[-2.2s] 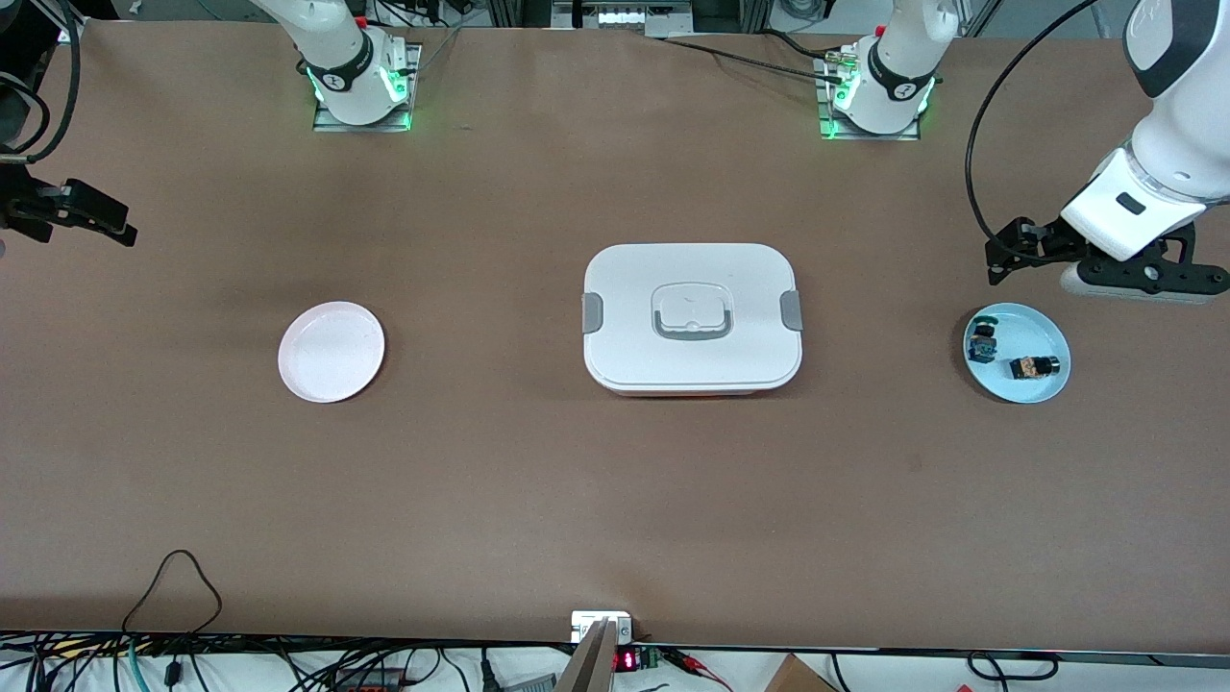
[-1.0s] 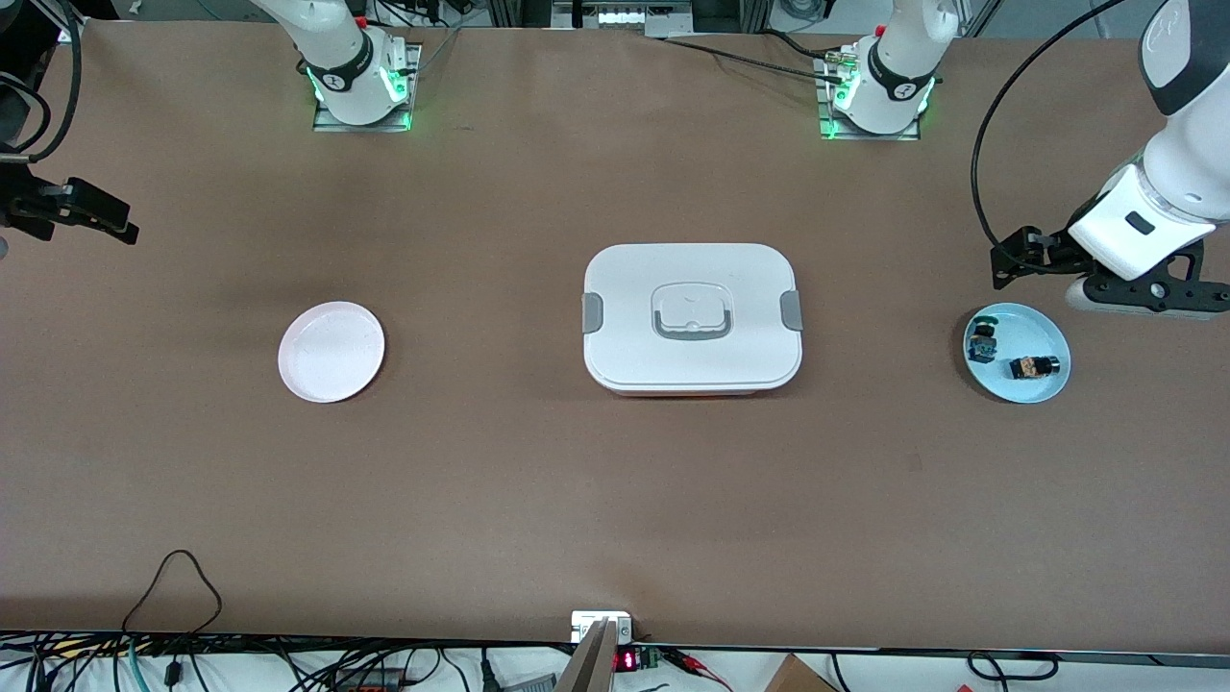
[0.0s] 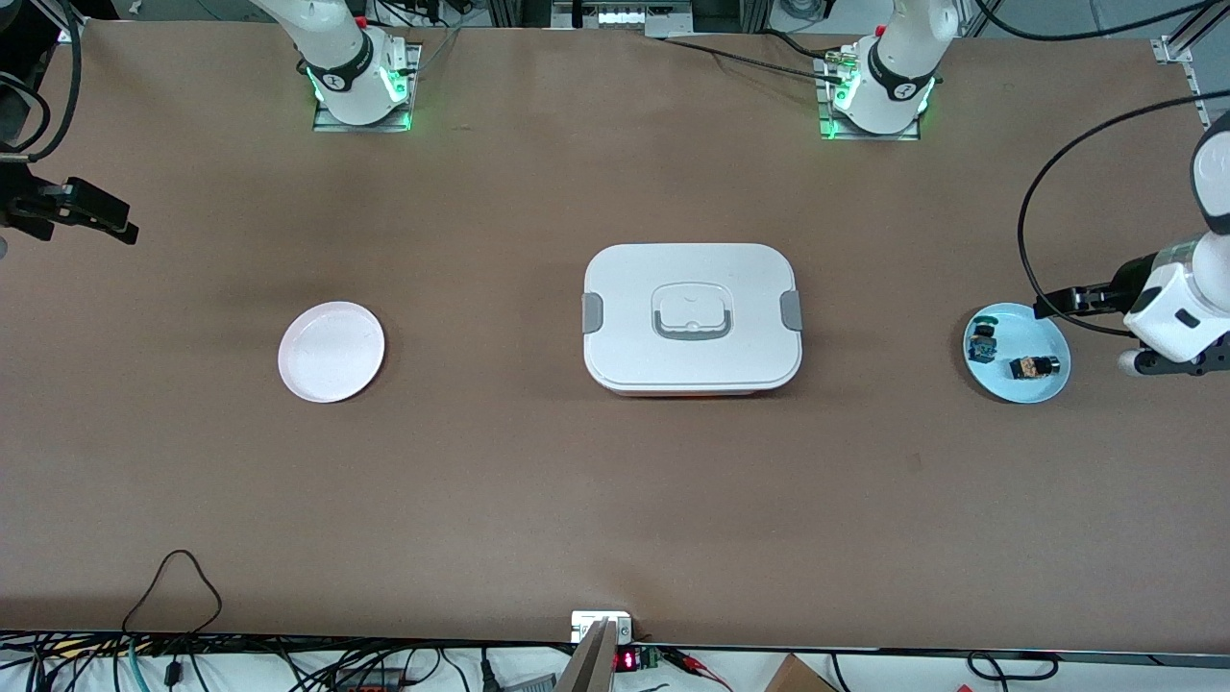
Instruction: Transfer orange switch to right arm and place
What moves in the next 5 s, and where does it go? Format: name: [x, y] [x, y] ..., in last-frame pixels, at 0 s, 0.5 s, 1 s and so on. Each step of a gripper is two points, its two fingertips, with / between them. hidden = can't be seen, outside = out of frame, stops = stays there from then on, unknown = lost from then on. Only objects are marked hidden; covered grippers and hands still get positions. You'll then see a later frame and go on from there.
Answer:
orange and black switch: [1034, 367] [1034, 367] [1034, 367] [1034, 367] [1034, 367] [1034, 367] [1048, 382] [971, 380] [858, 355] [743, 305] [667, 270]
robot's left gripper: [1038, 311]/[1105, 306] [1043, 339]/[1105, 332] [1023, 354]/[1078, 349] [1017, 363]/[1068, 361] [1011, 368]/[1061, 366] [1014, 372]/[1051, 370] [1035, 386]/[1078, 388] [952, 375]/[994, 386] [844, 350]/[870, 383] [719, 275]/[727, 326] [642, 241]/[644, 299]
robot's right gripper: [53, 233]/[131, 237] [51, 233]/[129, 237] [52, 233]/[130, 237] [53, 234]/[131, 237] [55, 234]/[132, 238] [56, 235]/[133, 238] [56, 235]/[134, 238] [56, 235]/[134, 238] [56, 235]/[134, 238] [122, 239]/[188, 234] [245, 247]/[279, 229]

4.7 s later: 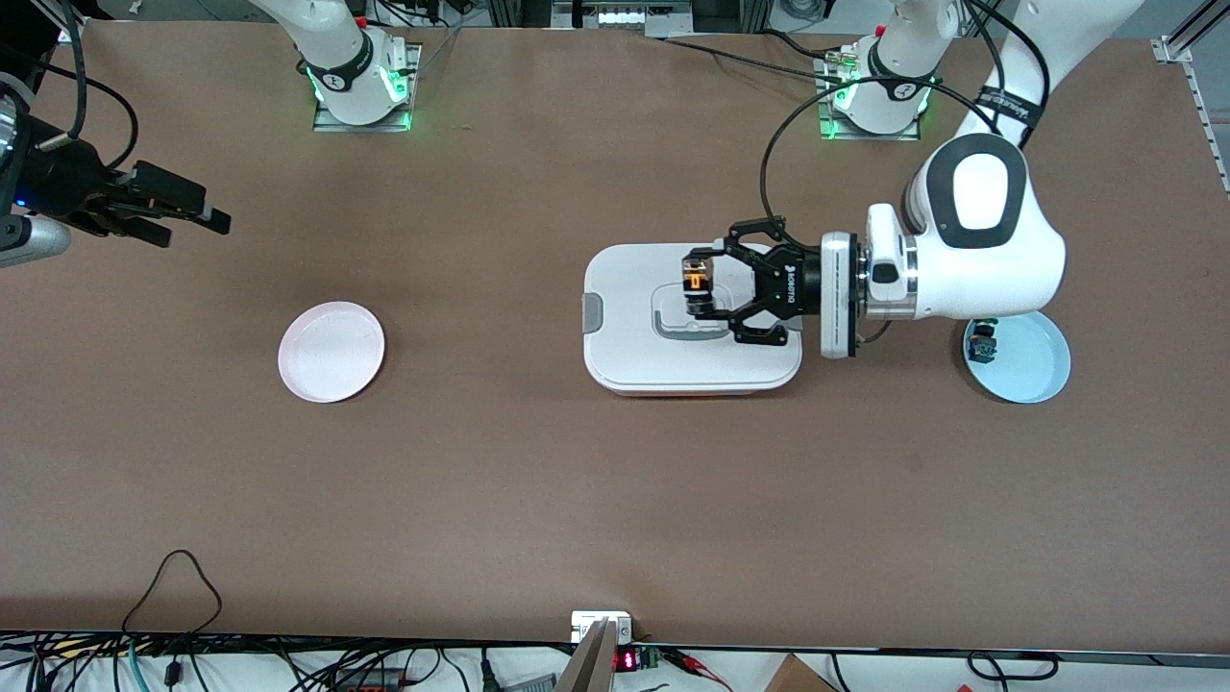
orange and black switch: [700, 283] [646, 261] [594, 240] [557, 234] [553, 233] [553, 233] [553, 233] [553, 233] [551, 233] [547, 234] [499, 258]
robot's left gripper: [690, 257]/[694, 312] [613, 228]/[615, 287] [589, 213]/[588, 270] [553, 204]/[552, 260] [547, 203]/[546, 259] [548, 204]/[547, 260] [547, 206]/[547, 262] [546, 206]/[546, 262] [547, 204]/[547, 264] [562, 202]/[563, 279] [611, 203]/[607, 281]
robot's right gripper: [172, 240]/[226, 228] [296, 244]/[314, 224] [421, 235]/[418, 222] [521, 213]/[519, 199] [541, 221]/[538, 208] [556, 224]/[552, 216] [565, 223]/[563, 218] [564, 222]/[563, 218] [564, 222]/[562, 217] [562, 223]/[560, 218] [513, 253]/[512, 247]

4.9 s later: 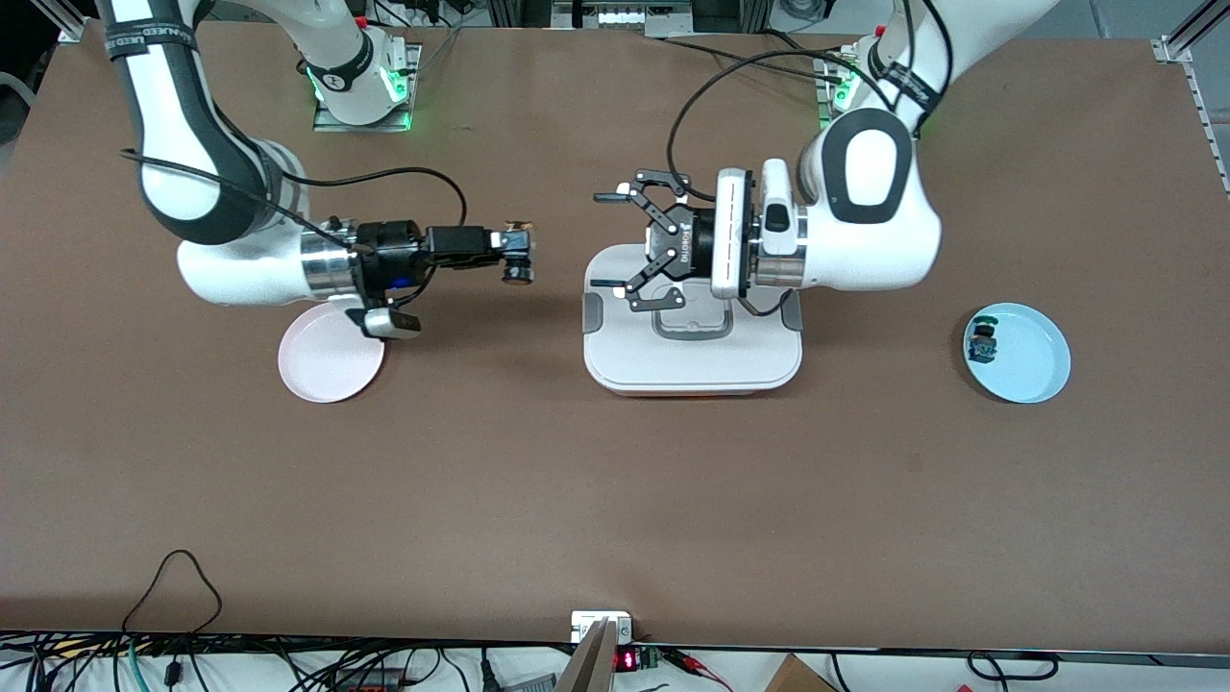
orange and black switch: [517, 254] [419, 275] [346, 303] [275, 331] [306, 335] [327, 338] [331, 338] stops
robot's left gripper: [595, 202]/[591, 280] [665, 220]/[666, 293] [738, 212]/[757, 279] [816, 229]/[864, 281] [954, 221]/[1031, 244] [1004, 218]/[1083, 222] [1012, 217]/[1090, 220] [1022, 219]/[1100, 220] stops
robot's right gripper: [529, 246]/[527, 240] [424, 270]/[432, 261] [314, 292]/[330, 274] [258, 342]/[272, 319] [292, 348]/[302, 326] [314, 352]/[322, 331] [326, 352]/[334, 332] [311, 362]/[328, 321] [259, 360]/[287, 311] [202, 338]/[258, 294] [226, 281]/[287, 269]

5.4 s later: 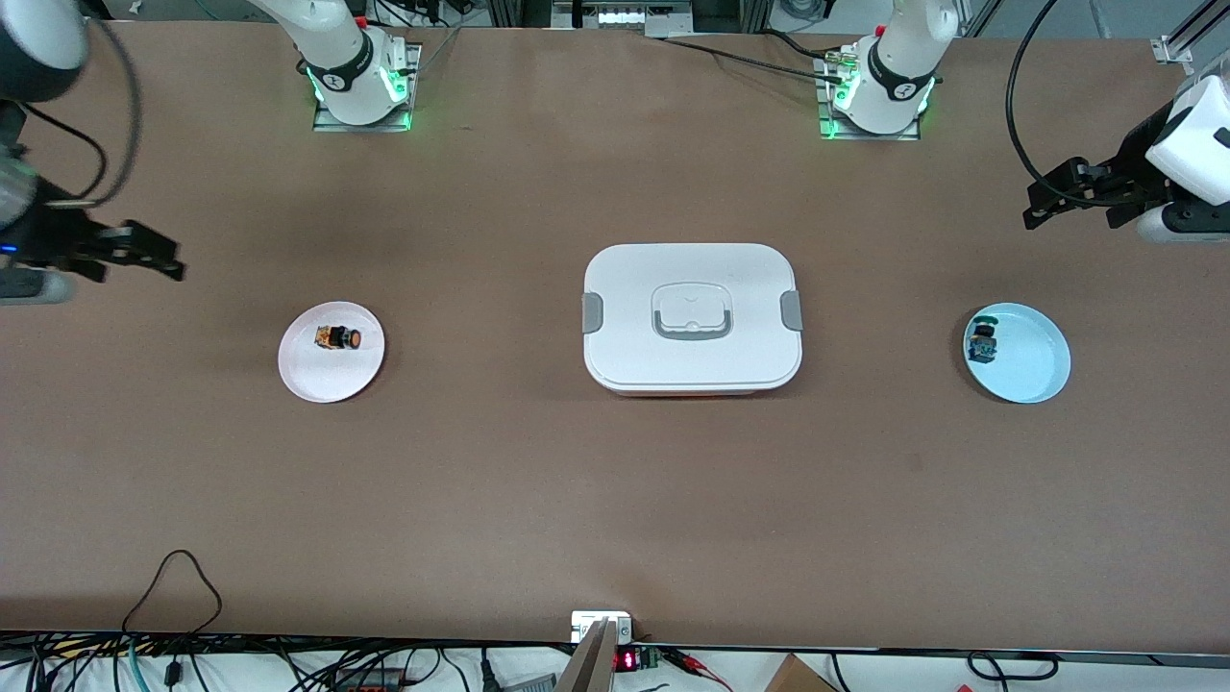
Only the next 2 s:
robot's right gripper: [108, 275]/[180, 274] [50, 248]/[122, 252] [70, 245]/[145, 249] [50, 222]/[127, 226] [50, 221]/[128, 225]

